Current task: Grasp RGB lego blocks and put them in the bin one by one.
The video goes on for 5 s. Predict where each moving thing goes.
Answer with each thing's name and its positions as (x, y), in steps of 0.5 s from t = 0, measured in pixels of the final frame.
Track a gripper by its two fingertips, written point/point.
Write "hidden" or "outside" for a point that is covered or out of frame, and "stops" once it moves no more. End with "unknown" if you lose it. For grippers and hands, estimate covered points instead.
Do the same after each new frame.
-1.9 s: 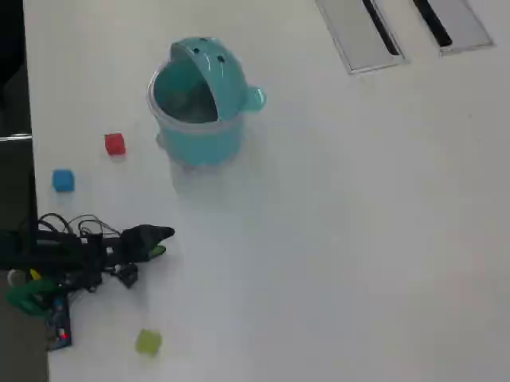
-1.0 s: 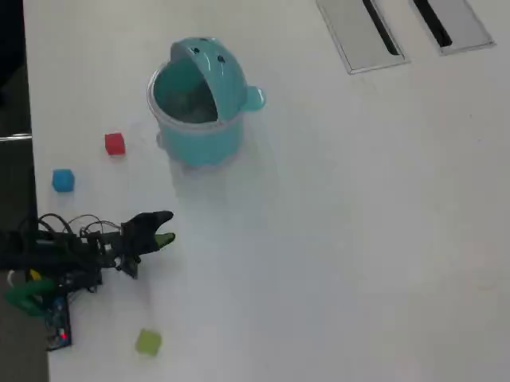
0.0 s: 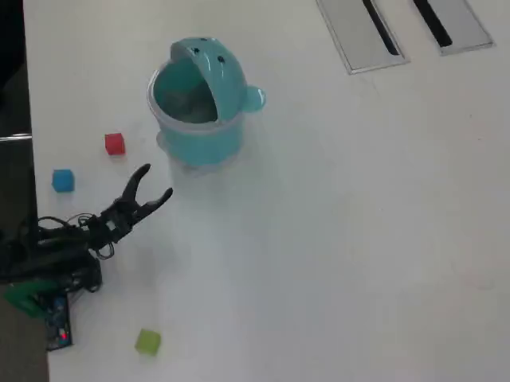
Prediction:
gripper: (155, 167)/(167, 181) (136, 126)/(151, 138) (104, 125)/(120, 131) (76, 145)/(92, 144) (66, 169)/(82, 165) (86, 158)/(102, 155) (93, 148)/(108, 145) (103, 143)/(117, 141) (110, 146)/(118, 144) (100, 127)/(109, 126) (101, 70)/(111, 70)

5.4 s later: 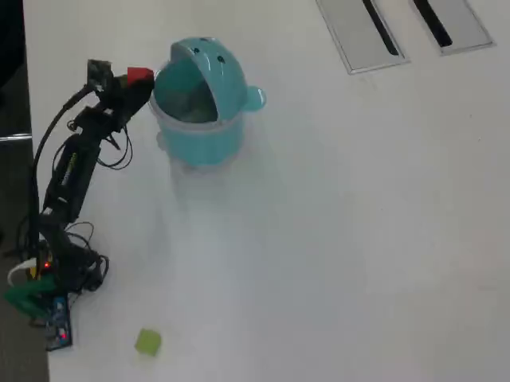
red block: (139, 78) (158, 76) (176, 79) (187, 122) stops
gripper: (137, 73)/(146, 74) (157, 68)/(166, 69) (171, 68)/(180, 70) (173, 79)/(187, 83) (188, 125)/(200, 134) (211, 187)/(216, 201) (217, 233)/(216, 251) (212, 246)/(207, 266) (204, 266)/(197, 284) (198, 293)/(187, 311) (180, 325)/(166, 341)

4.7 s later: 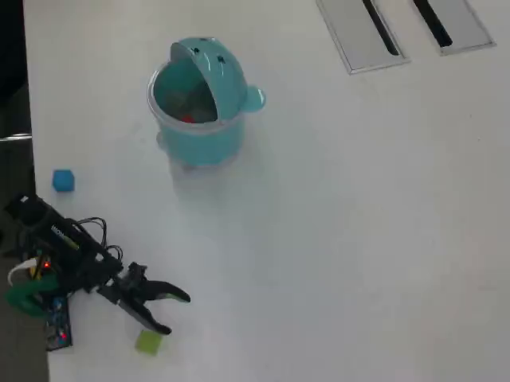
green block: (148, 342) (148, 342) (148, 342) (148, 342) (149, 343) (155, 338) (171, 305) (190, 255) (180, 172) (177, 117) (180, 89)
gripper: (190, 308)/(178, 325) (167, 340)/(152, 355) (160, 335)/(146, 350) (153, 329)/(142, 344) (156, 333)/(145, 348) (159, 341)/(152, 349) (183, 318)/(176, 327) (196, 259)/(193, 269) (181, 164)/(186, 171) (178, 110)/(185, 115) (178, 83)/(185, 86)

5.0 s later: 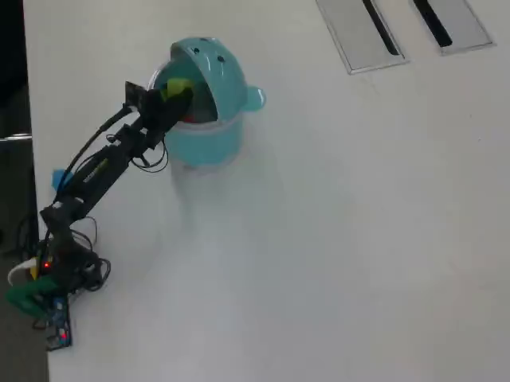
gripper: (178, 83)/(185, 86) (169, 78)/(182, 82) (142, 99)/(156, 102) (110, 109)/(126, 109) (82, 130)/(99, 129) (58, 158)/(75, 153) (40, 164)/(55, 157) (44, 166)/(59, 160) (47, 172)/(62, 166) (50, 177)/(64, 170) (58, 178)/(66, 174)

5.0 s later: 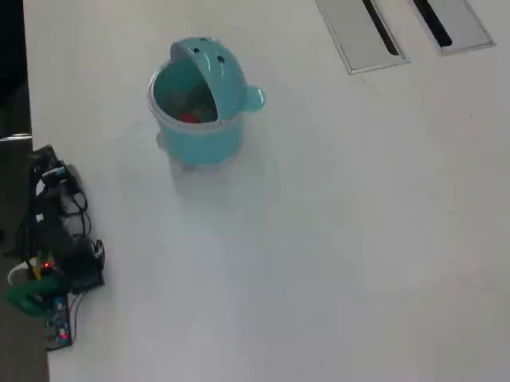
blue block: (62, 178) (57, 166) (92, 108) (146, 85) (191, 117) hidden hidden hidden hidden hidden hidden
gripper: (58, 178)/(66, 174) (50, 161)/(59, 157) (92, 101)/(102, 100) (144, 71)/(152, 73) (179, 79)/(189, 83) (166, 68)/(180, 74) (149, 78)/(165, 88) (147, 92)/(163, 106) (161, 117)/(173, 133) (171, 148)/(180, 160) (175, 179)/(181, 188)

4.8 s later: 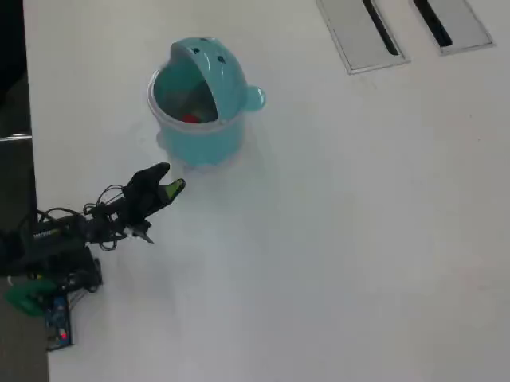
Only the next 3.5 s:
gripper: (175, 167)/(182, 177) (172, 192)/(177, 201) (170, 208)/(174, 217) (170, 213)/(174, 222) (176, 226)/(172, 237) (174, 235)/(167, 245) stops

